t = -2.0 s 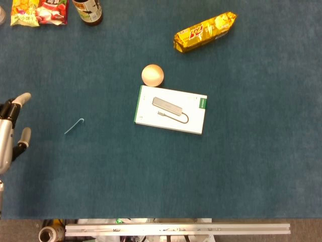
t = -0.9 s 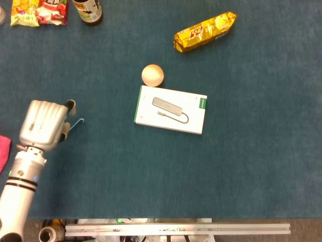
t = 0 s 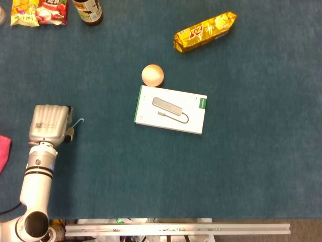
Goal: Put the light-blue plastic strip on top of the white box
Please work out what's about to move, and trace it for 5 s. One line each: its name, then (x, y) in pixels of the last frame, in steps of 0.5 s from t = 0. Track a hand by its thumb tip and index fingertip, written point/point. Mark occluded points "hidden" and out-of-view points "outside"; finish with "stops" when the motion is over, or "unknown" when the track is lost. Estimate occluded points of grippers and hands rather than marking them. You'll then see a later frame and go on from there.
light-blue plastic strip: (74, 126) (74, 126) (74, 126) (74, 125) (74, 125) (74, 124) (83, 124) (114, 121) (139, 119) (153, 114) (159, 113)
left robot hand: (71, 129)/(69, 122) (74, 130)/(68, 122) (73, 130)/(68, 122) (70, 130)/(68, 124) (73, 131)/(70, 125) (74, 127)/(71, 124) (81, 126)/(80, 122) (110, 123)/(111, 119) (136, 120)/(136, 115) (150, 115)/(150, 110) (156, 114)/(156, 109)

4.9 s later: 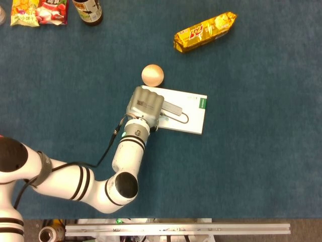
light-blue plastic strip: (159, 113) (159, 113) (158, 108) (159, 107) (161, 108) (165, 109) (167, 111) stops
left robot hand: (156, 114)/(156, 109) (156, 112)/(156, 108) (157, 108)/(156, 104) (159, 108)/(158, 104) (162, 108)/(160, 104) (166, 110)/(164, 105) (172, 113)/(166, 105) (180, 113)/(170, 100) (156, 109)/(163, 81) (124, 99)/(137, 69) (62, 95)/(66, 63)

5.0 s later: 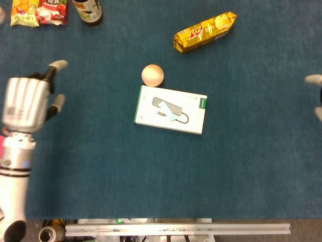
light-blue plastic strip: (168, 111) (168, 111) (168, 111) (168, 111) (168, 111) (168, 111) (168, 112) (167, 114) (169, 116) (169, 119) (170, 120)
left robot hand: (62, 95)/(66, 63) (26, 109)/(25, 77) (23, 111)/(20, 79) (22, 113)/(18, 81) (21, 114)/(17, 81) (18, 114)/(13, 82) (17, 114)/(13, 82) (18, 114)/(14, 82) stops
right robot hand: (317, 109)/(306, 79) (259, 97)/(231, 79) (226, 102)/(203, 89) (203, 109)/(185, 102) (194, 117)/(179, 112) (185, 120)/(171, 115) (185, 123)/(172, 118) (186, 126)/(173, 121) (189, 129)/(175, 124) (191, 132)/(177, 128) (190, 134)/(176, 129)

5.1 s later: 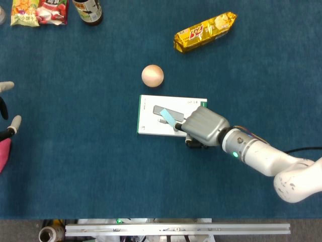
light-blue plastic strip: (170, 120) (170, 120) (170, 120) (172, 120) (173, 120) (173, 121) (174, 121) (175, 120) stops
left robot hand: (19, 116)/(14, 84) (19, 116)/(14, 84) (19, 117)/(14, 84) (20, 118)/(15, 85) (20, 118)/(15, 85) (19, 118)/(13, 85) (19, 118)/(13, 85) (20, 118)/(15, 85) (19, 118)/(13, 84) (13, 115)/(6, 81) (9, 117)/(3, 84)
right robot hand: (189, 134)/(176, 129) (190, 137)/(177, 131) (192, 132)/(179, 125) (196, 133)/(183, 126) (196, 134)/(183, 127) (193, 136)/(180, 130) (195, 135)/(182, 130) (199, 134)/(185, 128) (204, 128)/(190, 121) (269, 104)/(253, 90) outside

